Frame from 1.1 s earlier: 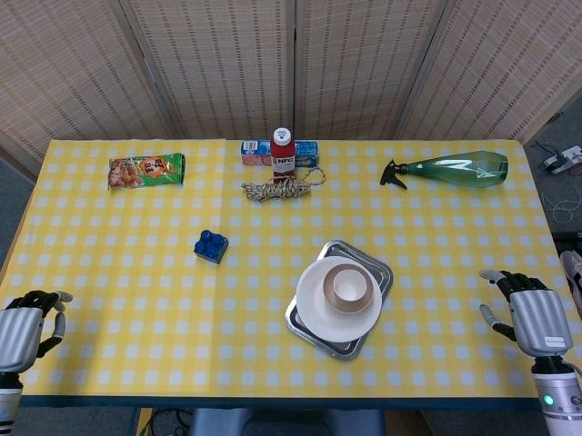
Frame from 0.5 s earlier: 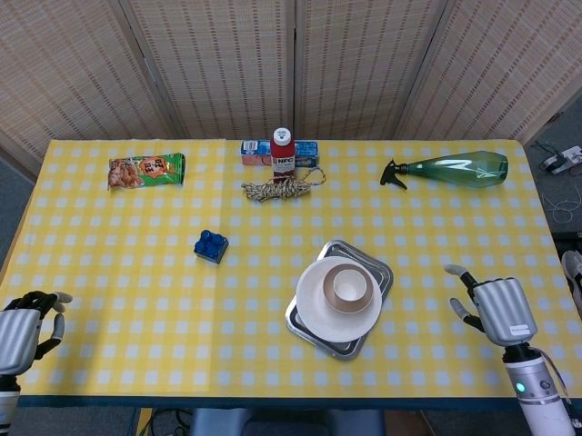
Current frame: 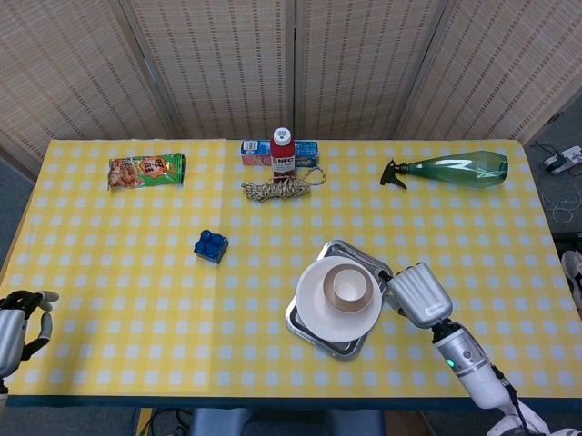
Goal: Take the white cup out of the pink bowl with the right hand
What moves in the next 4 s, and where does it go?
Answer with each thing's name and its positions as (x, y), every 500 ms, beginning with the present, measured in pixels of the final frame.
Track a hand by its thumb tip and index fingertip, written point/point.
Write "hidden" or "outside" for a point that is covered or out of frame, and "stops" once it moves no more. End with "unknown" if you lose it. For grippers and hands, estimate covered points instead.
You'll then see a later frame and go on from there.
white paper cup: (349, 285) (349, 285) (349, 285) (349, 287) (363, 294) (388, 311) (406, 326) stops
left hand: (47, 313)/(59, 296) (39, 311)/(51, 294) (33, 311)/(45, 293) (30, 311)/(42, 293) (31, 312)/(43, 294) (35, 313)/(46, 296) (37, 314)/(49, 296) stops
right hand: (382, 296)/(368, 264) (366, 302)/(353, 281) (358, 301)/(347, 284) (357, 302)/(347, 287) (372, 310)/(362, 294) (396, 327)/(387, 310) (413, 343)/(404, 324) (420, 345)/(406, 317) (426, 342)/(406, 303)

